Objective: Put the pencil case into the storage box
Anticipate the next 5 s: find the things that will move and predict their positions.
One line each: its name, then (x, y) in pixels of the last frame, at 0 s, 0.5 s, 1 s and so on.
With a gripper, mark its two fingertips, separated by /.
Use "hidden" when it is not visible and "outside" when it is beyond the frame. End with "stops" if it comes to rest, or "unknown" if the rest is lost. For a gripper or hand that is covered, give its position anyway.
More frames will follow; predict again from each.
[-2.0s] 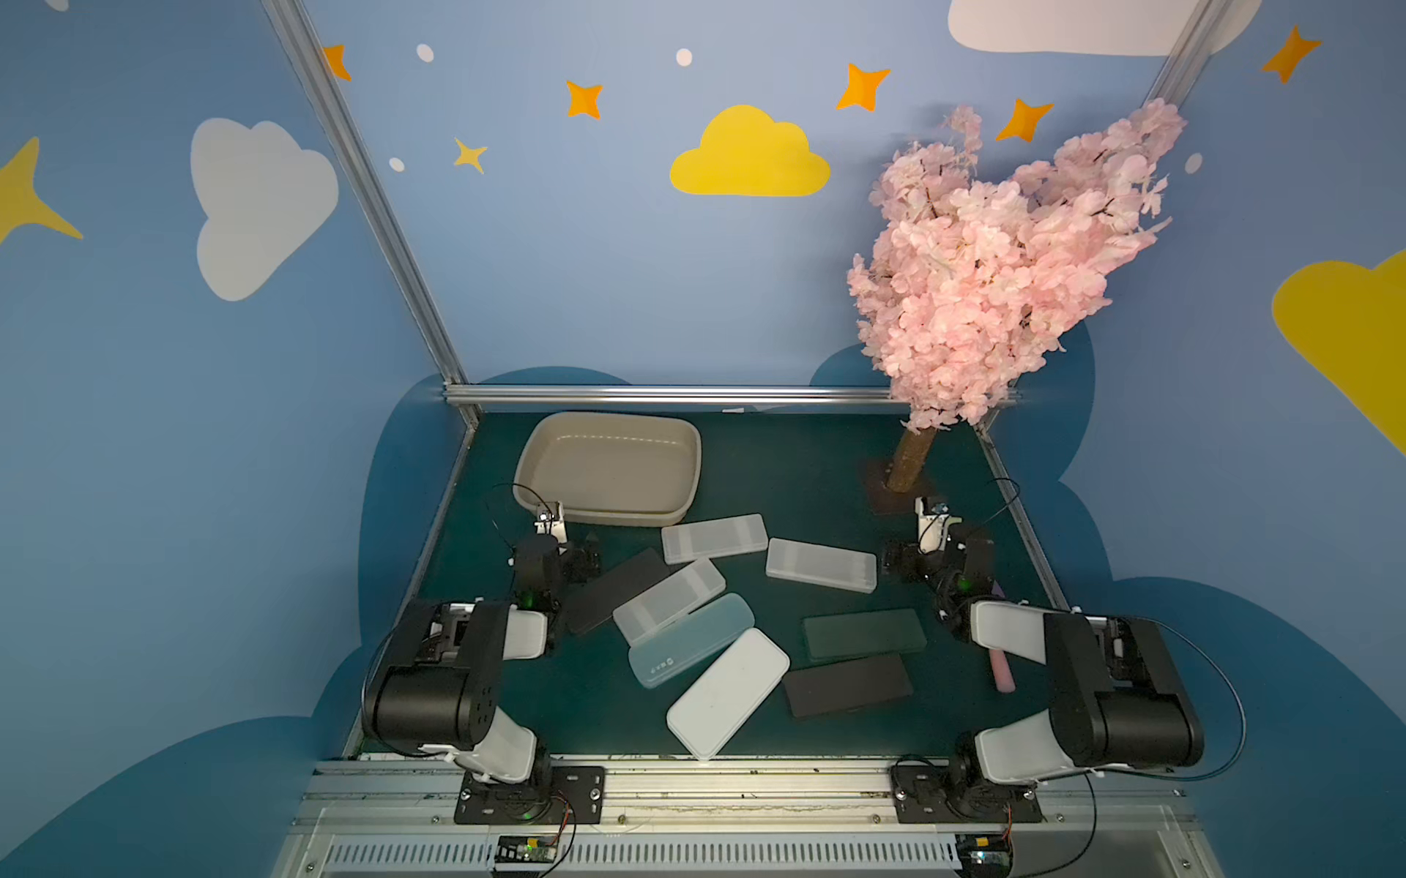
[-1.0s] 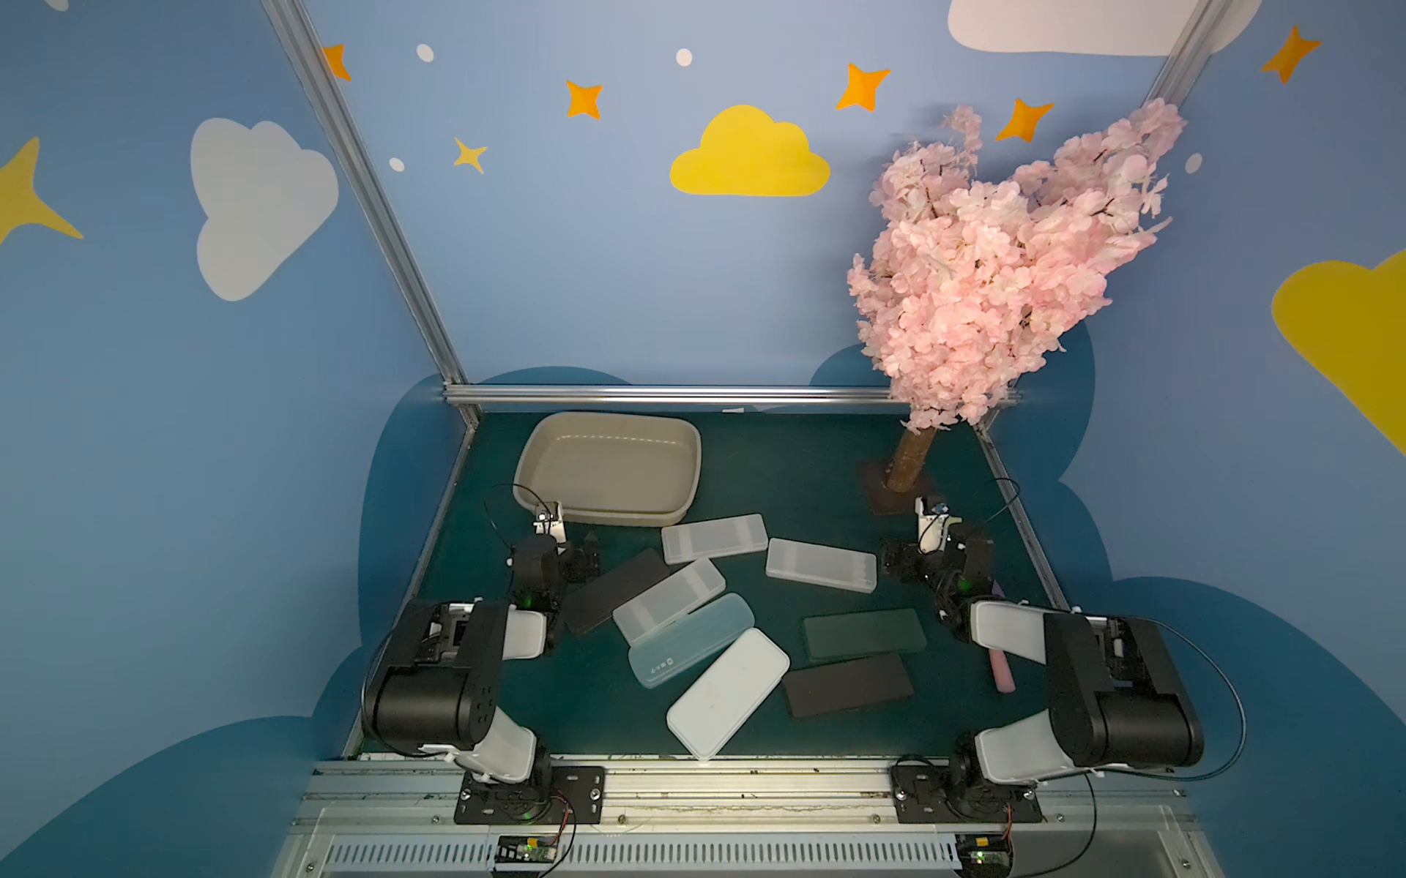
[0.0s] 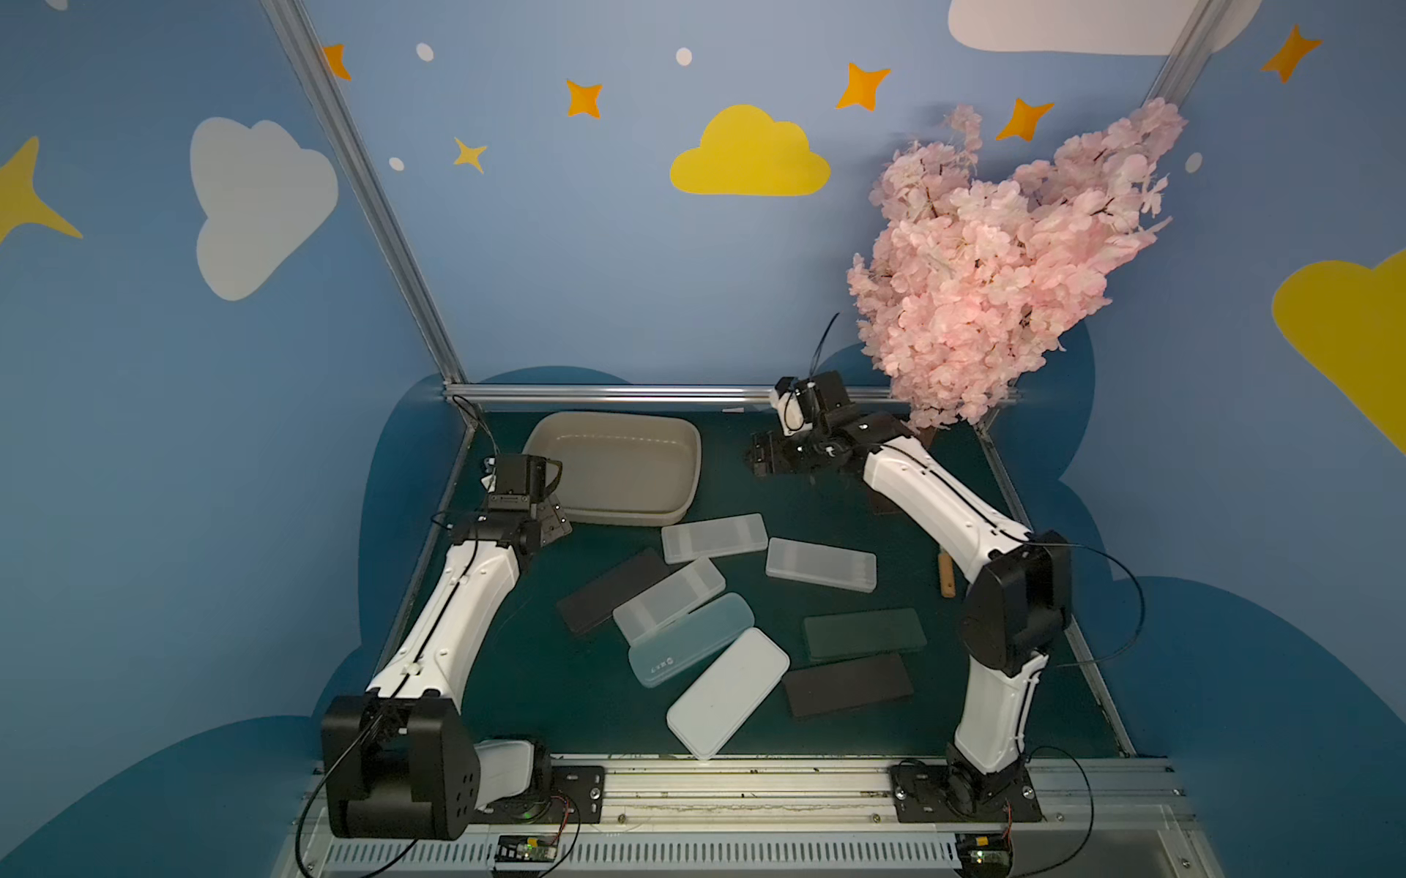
beige storage box: (609, 468) (609, 468) (609, 468) (609, 468) (627, 482) (684, 480) (717, 480) stops
robot's left gripper: (499, 536)/(546, 515) (478, 582)/(526, 553) (469, 590)/(519, 561) (468, 593)/(520, 565) (466, 593)/(518, 565) (471, 598)/(522, 568) (485, 600)/(536, 573) (509, 591)/(566, 570) (571, 567)/(620, 584) (596, 556)/(634, 588) (617, 542)/(652, 574)
robot's right gripper: (745, 459)/(785, 455) (691, 485)/(727, 492) (673, 492)/(704, 500) (679, 502)/(699, 507) (712, 497)/(718, 499) (782, 503)/(786, 504) (806, 511)/(810, 512) (798, 510)/(828, 516) (819, 499)/(855, 504) (844, 533)/(883, 536) (852, 534)/(891, 538)

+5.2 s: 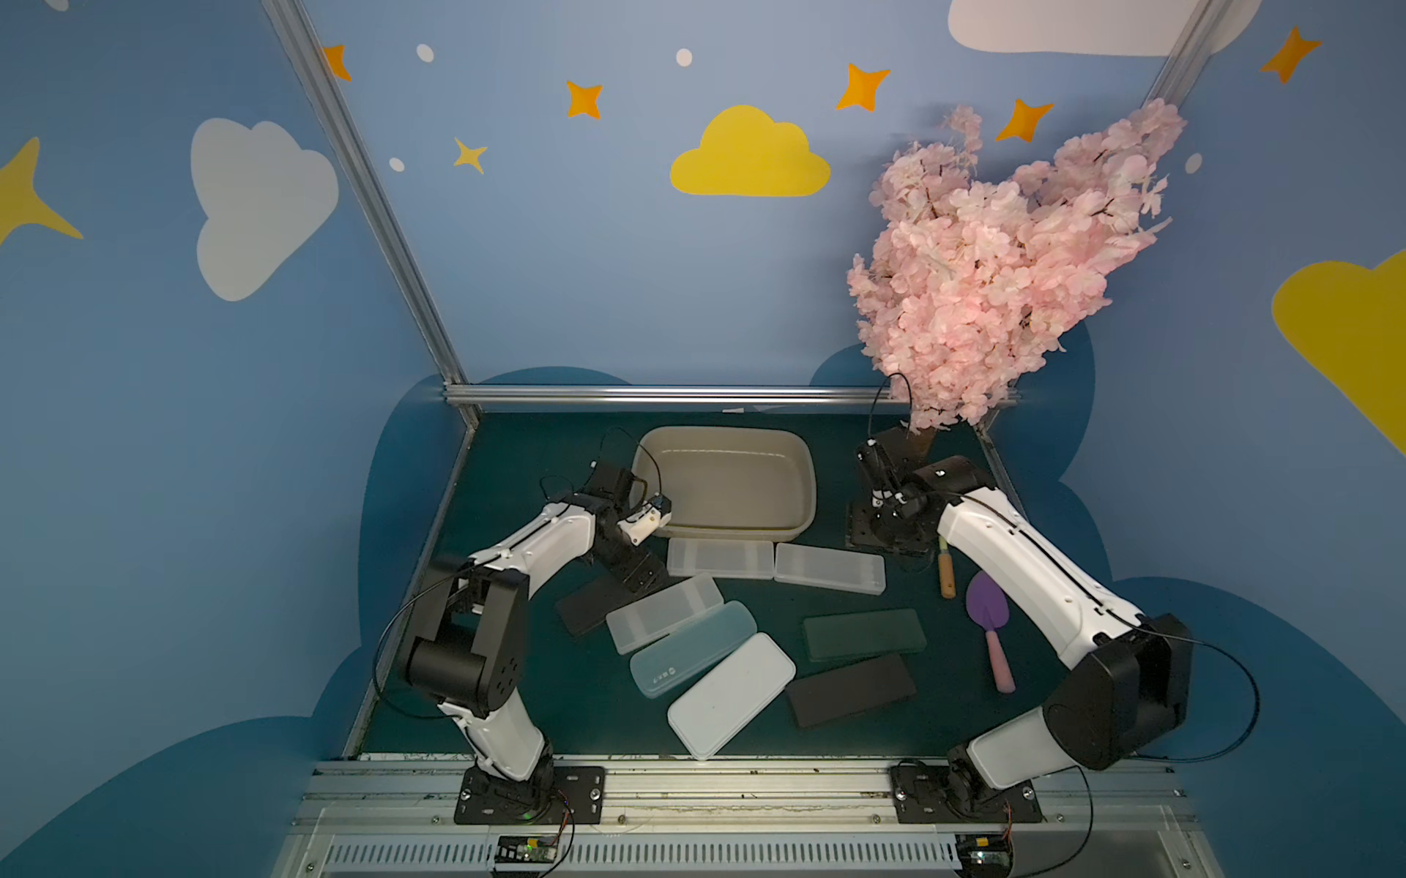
black pencil case: (615, 593) (615, 593) (603, 591) (592, 590) (585, 591) (582, 593) (589, 593) (606, 567) (647, 497) (694, 468) (677, 477)
robot's left gripper: (621, 546)/(655, 579) (618, 554)/(651, 588) (601, 556)/(637, 587) (567, 568)/(611, 588) (566, 580)/(607, 591) (558, 584)/(603, 598) (577, 590)/(614, 601) (576, 580)/(614, 585) (645, 459)/(682, 467) (677, 464)/(709, 473) (660, 479)/(690, 486)

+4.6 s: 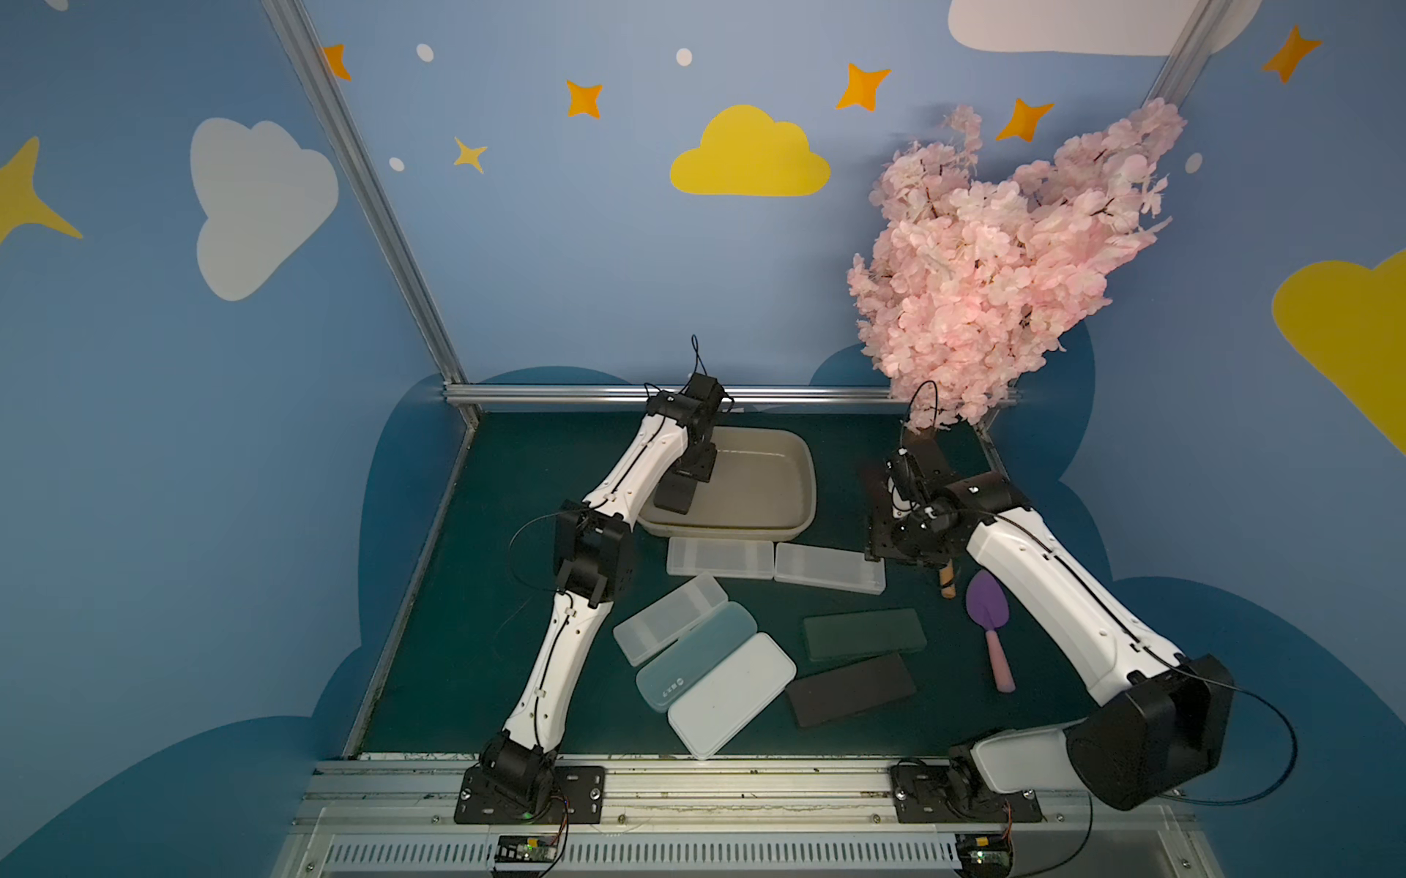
black pencil case: (852, 689) (852, 689) (852, 689) (852, 689) (852, 689) (852, 689) (852, 689) (852, 689) (852, 691) (879, 676) (854, 576)
robot's left gripper: (669, 464)/(700, 472) (657, 483)/(687, 489) (650, 484)/(688, 491) (655, 453)/(699, 460) (587, 496)/(645, 500) (551, 550)/(613, 545) (559, 546)/(620, 543) (563, 547)/(624, 546) (561, 549)/(622, 548) (555, 556)/(616, 557) (550, 553)/(610, 552)
robot's right gripper: (869, 547)/(909, 551) (874, 550)/(914, 555) (873, 557)/(914, 563) (869, 567)/(911, 575) (864, 611)/(907, 637) (837, 676)/(881, 723) (829, 668)/(866, 718) (824, 672)/(860, 721) (826, 675)/(850, 712) (859, 660)/(888, 701) (819, 555)/(854, 583)

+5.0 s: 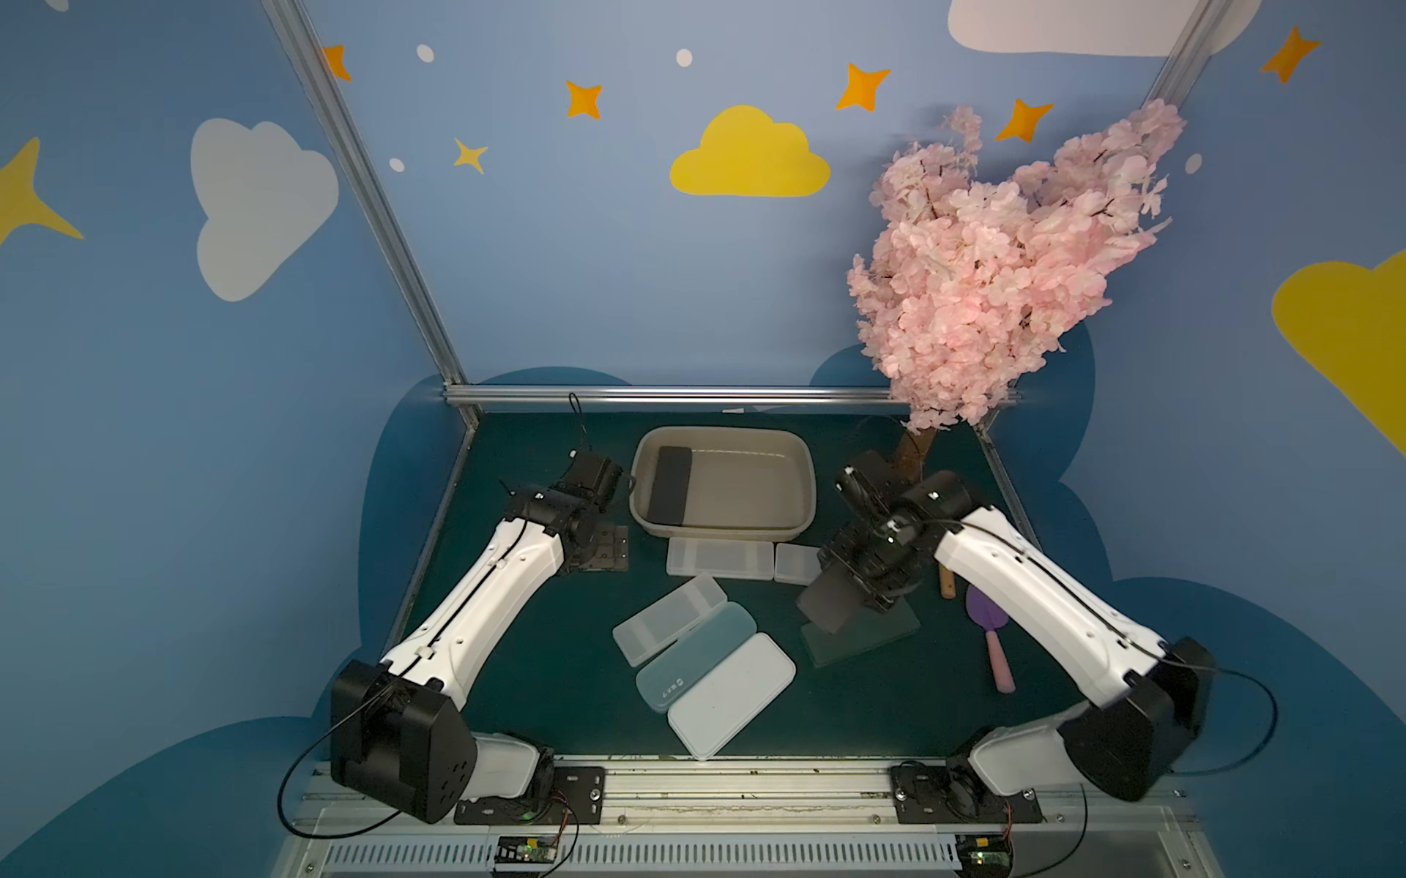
black pencil case: (857, 579) (816, 533) (775, 486) stops
robot's right gripper: (828, 567)/(862, 597) (764, 480)/(800, 489) (753, 470)/(787, 475) (765, 492)/(797, 498) (762, 495)/(801, 502) (777, 478)/(819, 493) (832, 583)/(876, 618) (828, 606)/(867, 646) (829, 611)/(865, 652) (837, 616)/(869, 654) (848, 621)/(882, 645)

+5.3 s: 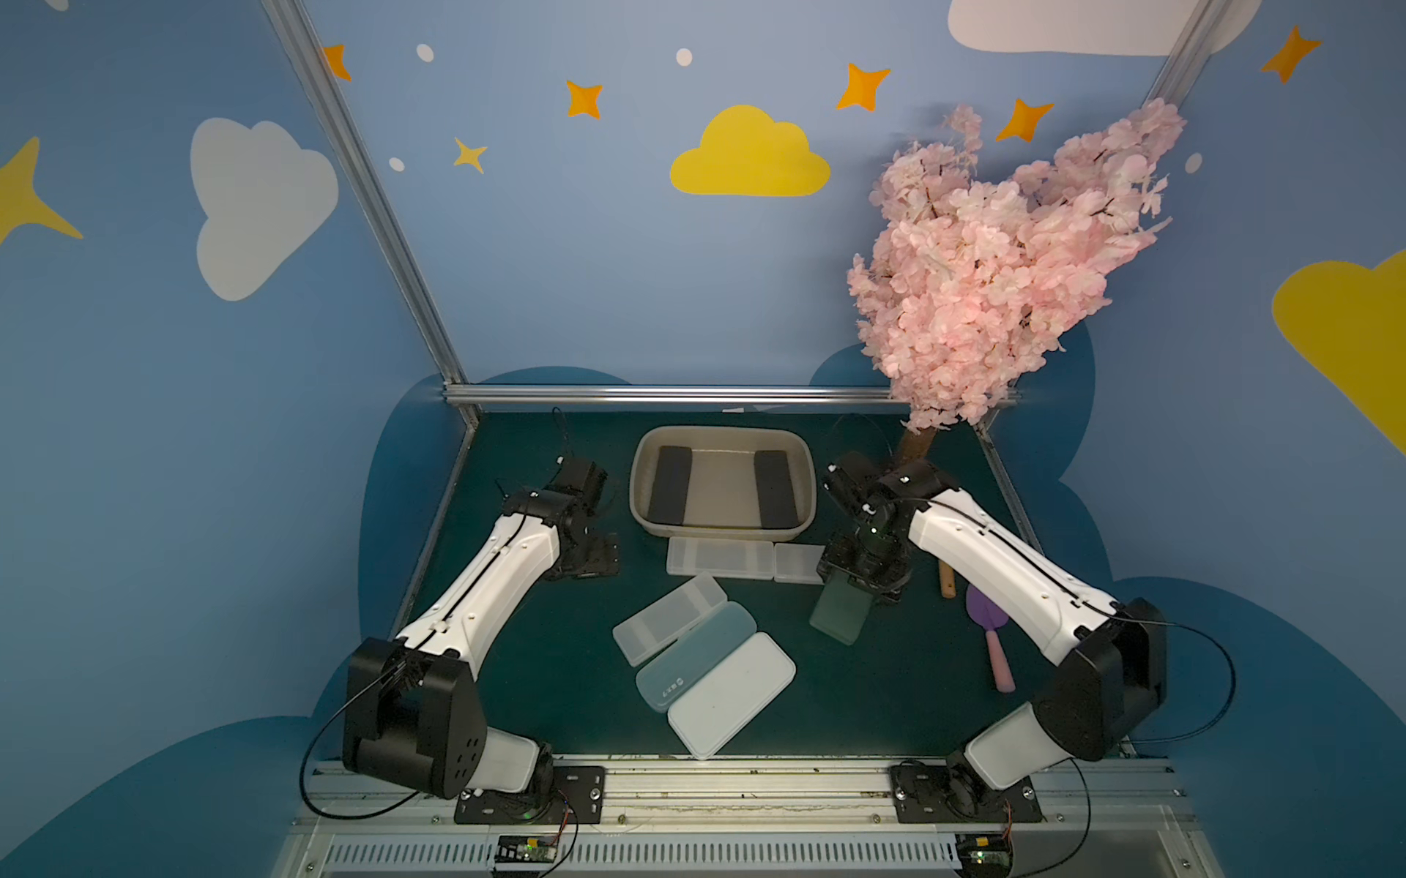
dark green pencil case: (852, 590) (764, 489) (727, 464) (737, 484) stops
robot's right gripper: (830, 579)/(871, 597) (741, 482)/(778, 484) (706, 459)/(739, 461) (726, 485)/(758, 489) (723, 491)/(755, 492) (720, 502)/(756, 504) (720, 493)/(764, 496) (716, 470)/(717, 470) (711, 495)/(711, 495) (723, 490)/(725, 491) (711, 457)/(738, 463)

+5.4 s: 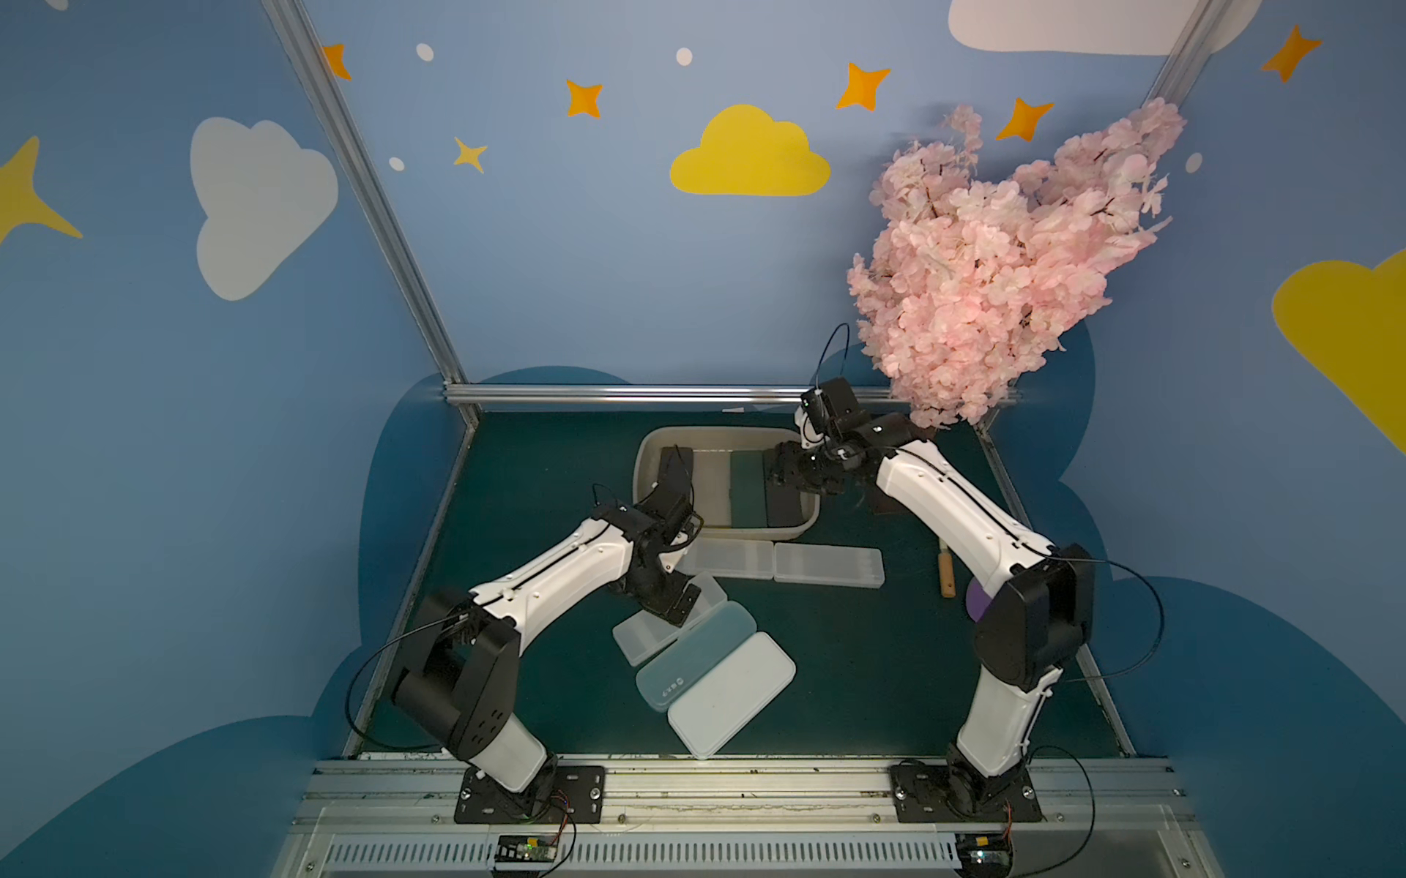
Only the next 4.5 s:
translucent white pencil case: (670, 621) (670, 621) (670, 621) (670, 621) (670, 621) (662, 616) (656, 600) (673, 548) (699, 489) (710, 484)
robot's left gripper: (638, 591)/(685, 615) (648, 603)/(687, 637) (653, 595)/(687, 631) (655, 592)/(688, 626) (657, 598)/(688, 630) (661, 603)/(681, 626) (648, 586)/(671, 611) (657, 549)/(683, 571) (683, 472)/(712, 482) (698, 456)/(728, 460)
robot's right gripper: (769, 476)/(800, 481) (820, 504)/(853, 511) (830, 511)/(863, 518) stops

